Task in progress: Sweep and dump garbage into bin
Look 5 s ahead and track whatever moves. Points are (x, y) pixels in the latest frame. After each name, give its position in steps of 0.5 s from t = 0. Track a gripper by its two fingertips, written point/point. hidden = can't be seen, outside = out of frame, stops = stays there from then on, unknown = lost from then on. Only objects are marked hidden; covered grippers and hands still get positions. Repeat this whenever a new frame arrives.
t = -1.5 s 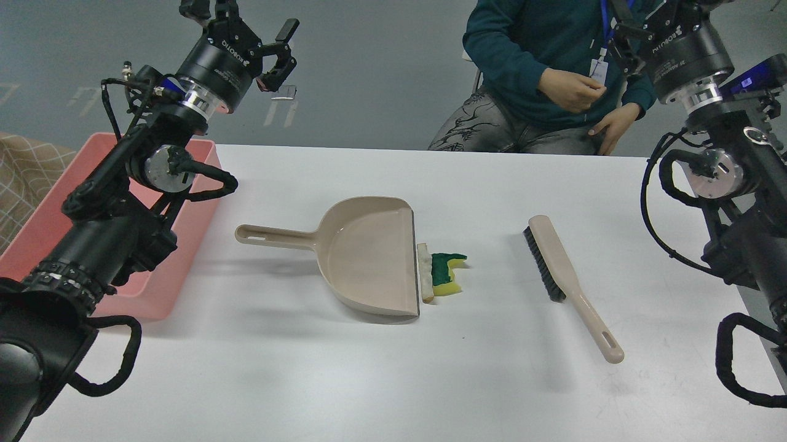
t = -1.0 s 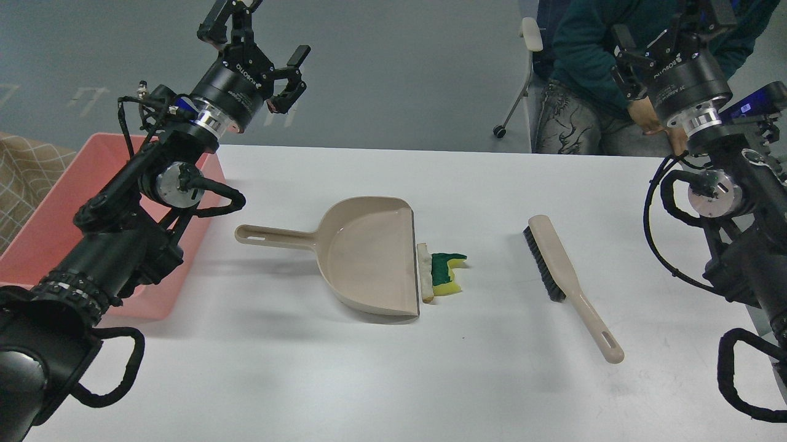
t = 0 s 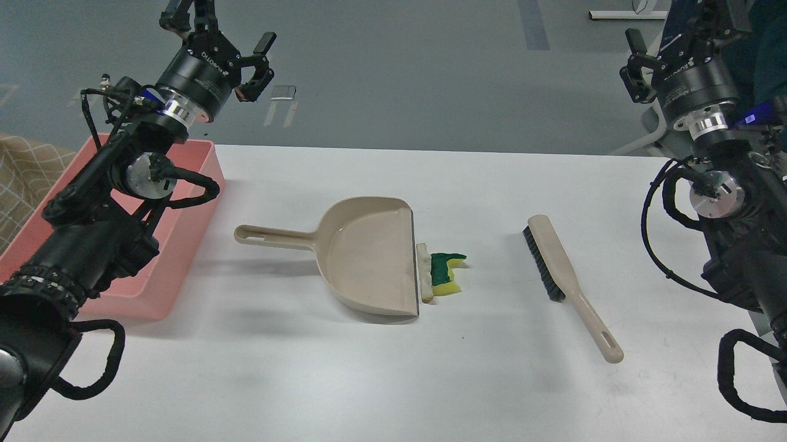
robot's left gripper: outside/(269, 33) (250, 7)/(288, 58) (265, 24)/(304, 72) (275, 31)/(312, 80) (268, 31)/(299, 83) (255, 128)/(256, 162) (250, 222)/(241, 247) (249, 236)/(241, 264) (272, 228)/(262, 257) (278, 218)/(266, 245) (274, 231)/(274, 231)
robot's right gripper: outside/(635, 26) outside/(609, 40) outside/(611, 40) outside/(610, 38) outside/(609, 40) outside/(608, 42) outside/(609, 43) outside/(610, 43) outside/(610, 45) outside/(610, 50) (655, 0)/(609, 52)

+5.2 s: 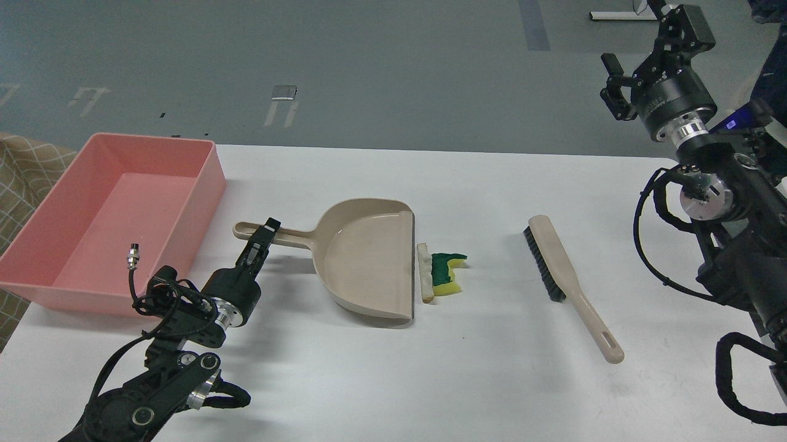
beige hand brush: (567, 280) (567, 280) (567, 280) (567, 280) (567, 280) (567, 280) (567, 280) (563, 281) (560, 282) (549, 283) (492, 282)
yellow-green sponge piece: (448, 274) (448, 274) (448, 274) (448, 274) (448, 274) (448, 274) (448, 274) (448, 274) (448, 274) (448, 274) (428, 270)
triangular bread slice: (425, 273) (425, 273) (425, 273) (425, 273) (425, 273) (425, 273) (425, 273) (425, 273) (425, 273) (425, 273) (409, 272)
robot's left gripper: (274, 229)/(274, 229) (271, 215)/(271, 215) (271, 212)/(271, 212) (273, 213)/(273, 213) (275, 214)/(275, 214) (275, 216)/(275, 216) (275, 216)/(275, 216) (276, 216)/(276, 216) (276, 216)/(276, 216) (278, 221)/(278, 221) (276, 228)/(276, 228)
robot's right gripper: outside/(609, 51) (636, 15)/(609, 69) (649, 153)/(669, 184) (650, 278)/(687, 292) (599, 301)/(624, 305) (585, 319)/(610, 321) (580, 329)/(602, 330) (576, 330)/(588, 331) (576, 331)/(576, 331) (571, 334)/(571, 334) (507, 334)/(507, 334)

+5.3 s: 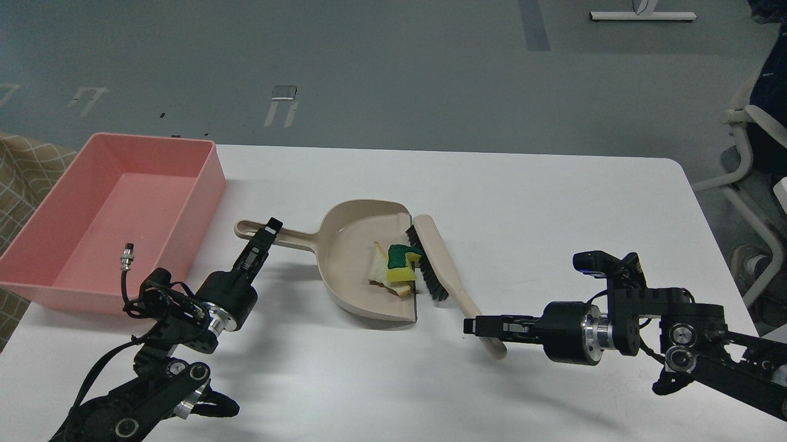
beige dustpan: (350, 255) (350, 255) (340, 244) (313, 201) (188, 113) (71, 118) (31, 136) (13, 104) (98, 56) (253, 111) (338, 191)
beige hand brush: (450, 279) (405, 254) (451, 220) (535, 208) (542, 211) (535, 216) (529, 219) (527, 221) (542, 224) (560, 227) (563, 235)
yellow-green sponge piece: (402, 264) (369, 255) (346, 253) (310, 216) (182, 130) (54, 133) (41, 158) (131, 192) stops
triangular bread slice: (387, 271) (379, 273) (367, 262) (338, 217) (219, 130) (99, 137) (78, 171) (118, 225) stops
robot's left gripper: (277, 228)/(277, 228) (277, 229)/(277, 229) (271, 232)/(271, 232) (234, 188)/(234, 188) (81, 96)/(81, 96) outside outside outside outside (175, 80)/(175, 80) (260, 152)/(260, 152)
robot's right gripper: (471, 330)/(471, 330) (421, 302)/(421, 302) (458, 257)/(458, 257) (549, 251)/(549, 251) (554, 259)/(554, 259) (546, 263)/(546, 263) (540, 268)/(540, 268) (536, 268)/(536, 268) (552, 270)/(552, 270) (570, 277)/(570, 277) (574, 282)/(574, 282)

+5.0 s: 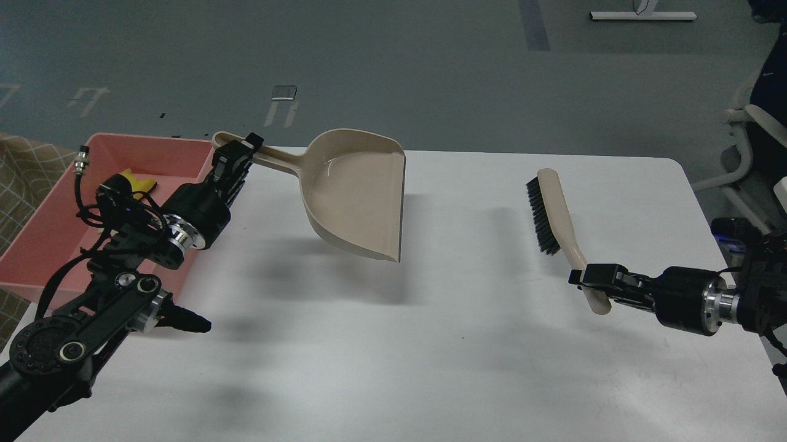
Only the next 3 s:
beige dustpan: (337, 187) (347, 229) (349, 241) (350, 244) (350, 252) stops
beige hand brush: (563, 235) (562, 237) (562, 237) (560, 237) (552, 255) (540, 264) (530, 271)
robot's left gripper: (258, 147)/(258, 147) (275, 190)/(275, 190) (277, 202)/(277, 203) (283, 197)/(273, 227) (293, 229)/(284, 257) (290, 242)/(282, 270) (268, 252)/(265, 282)
robot's right gripper: (574, 281)/(574, 281) (572, 284)/(572, 284) (571, 285)/(571, 285) (569, 284)/(569, 284) (563, 299)/(564, 299) (558, 303)/(573, 313) (583, 286)/(613, 307)

